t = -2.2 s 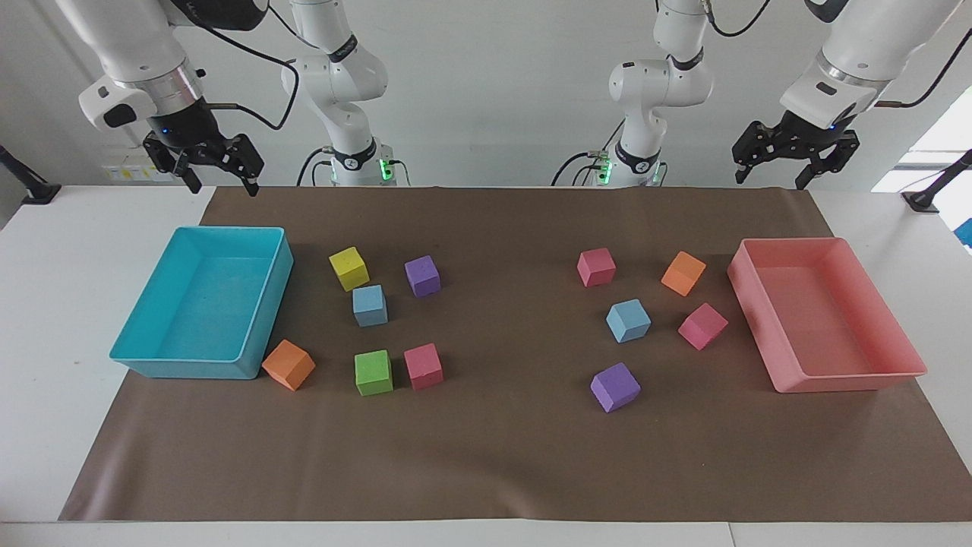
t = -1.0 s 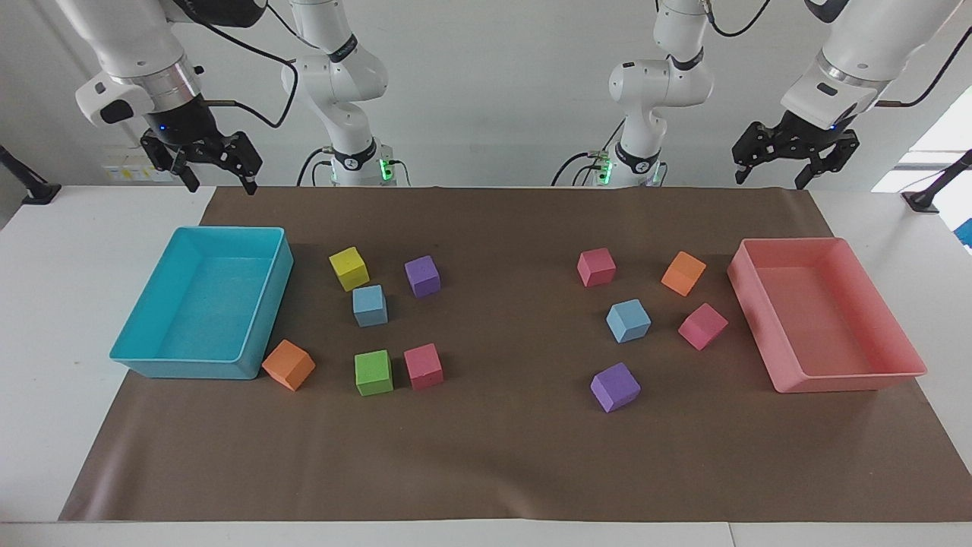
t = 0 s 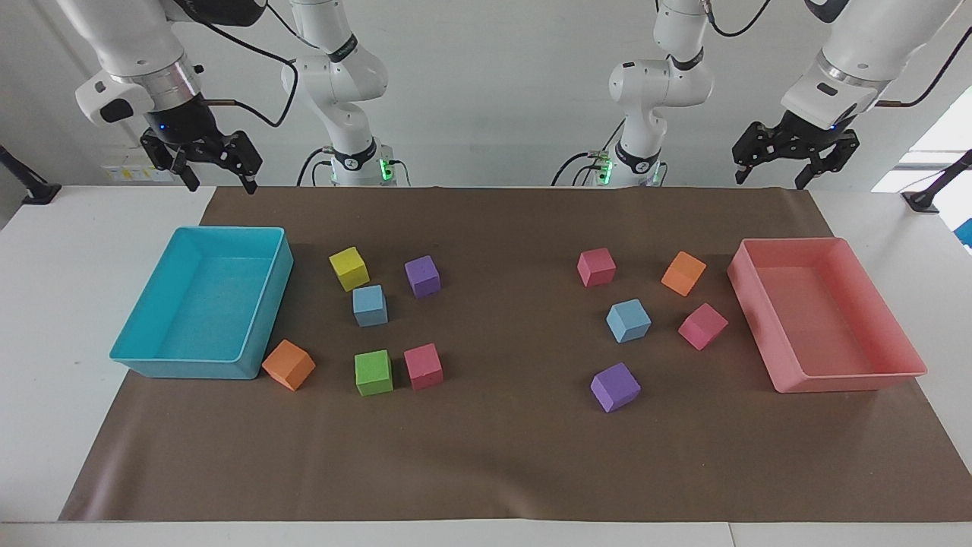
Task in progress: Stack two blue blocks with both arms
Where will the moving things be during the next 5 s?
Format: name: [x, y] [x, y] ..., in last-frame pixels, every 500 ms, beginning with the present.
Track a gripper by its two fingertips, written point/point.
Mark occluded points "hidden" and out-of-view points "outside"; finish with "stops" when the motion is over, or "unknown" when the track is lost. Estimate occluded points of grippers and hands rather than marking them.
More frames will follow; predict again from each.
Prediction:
robot's right gripper: [196, 187]/[249, 190] [196, 187]/[249, 190] [198, 189]/[251, 192] [204, 193]/[257, 195] [240, 222]/[292, 222] [300, 279]/[347, 275] [334, 298]/[377, 293] [345, 302]/[386, 296] [350, 302]/[384, 296] [354, 303]/[377, 299] [339, 287]/[361, 283]

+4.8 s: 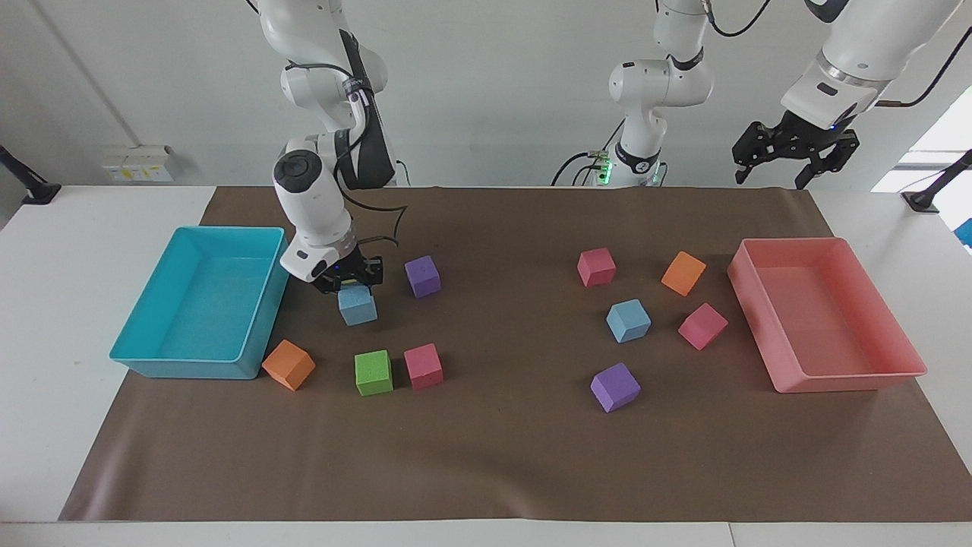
blue block: [357, 304] [352, 295] [415, 303] [473, 308] [512, 311] stops
robot's right gripper: [347, 299]/[369, 295] [341, 288]/[365, 285] [404, 296]/[428, 295] [474, 302]/[496, 303] [499, 305]/[519, 304] [500, 300]/[521, 300] [499, 298]/[520, 299] [490, 293]/[530, 293] [457, 286]/[502, 286] [436, 289]/[479, 285] [407, 297]/[446, 287]

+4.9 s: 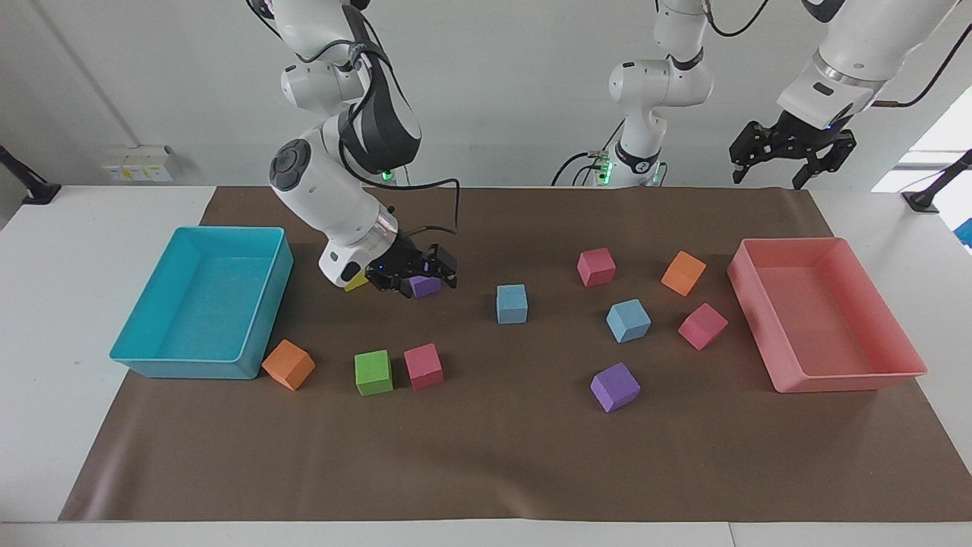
blue block: [627, 321] [627, 321] [627, 321] [627, 321] [627, 321] [627, 321] [629, 321] [631, 321] [633, 320] [588, 303] [539, 285]
robot's left gripper: [741, 179]/[797, 184] [740, 185]/[796, 189] [715, 245]/[769, 247] [651, 299]/[699, 298] [622, 317]/[664, 314] [618, 320]/[658, 316] [616, 328]/[655, 324] [618, 329]/[647, 326] [624, 328]/[650, 325] [571, 307]/[599, 308] [522, 288]/[549, 290]
robot's right gripper: [411, 295]/[452, 286] [423, 300]/[441, 293] [445, 310]/[445, 310] [461, 318]/[462, 317] [461, 315]/[462, 315] [461, 315]/[461, 315] [460, 315]/[460, 315] [460, 310]/[461, 310] [474, 306]/[475, 306] stops

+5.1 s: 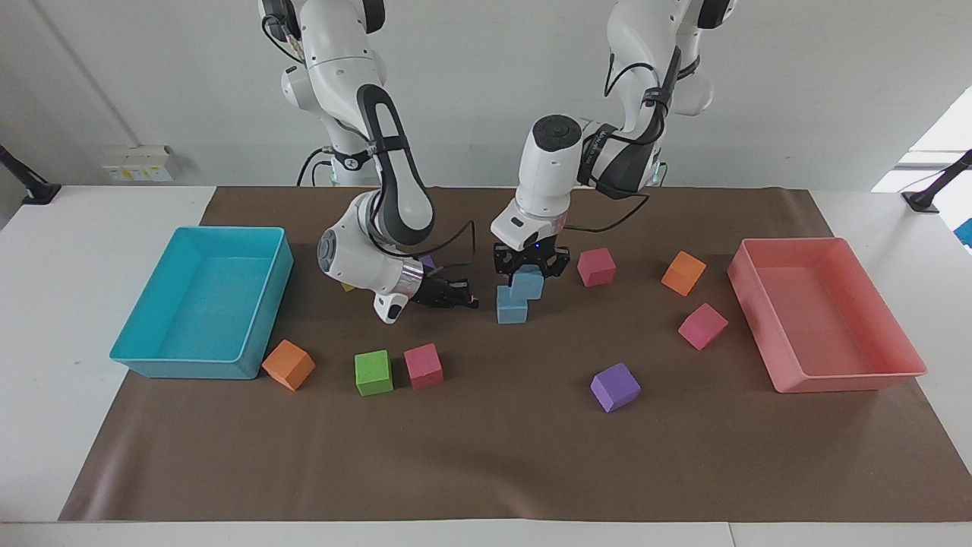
robot's left gripper: [513, 285]/[539, 287] [499, 287]/[524, 287] [497, 292]/[523, 291] [498, 293]/[523, 292] [491, 290]/[532, 289] [496, 276]/[539, 276] [585, 244]/[633, 248] [681, 229]/[733, 236] [737, 190]/[792, 197] [740, 182]/[796, 189] [730, 179]/[784, 186]
robot's right gripper: [476, 306]/[476, 306] [476, 306]/[476, 306] [476, 306]/[476, 306] [476, 306]/[476, 306] [476, 306]/[476, 306] [475, 306]/[475, 306] [465, 305]/[466, 305] [410, 303]/[438, 294] [340, 303]/[384, 293] [276, 269]/[323, 272] [216, 228]/[262, 235]

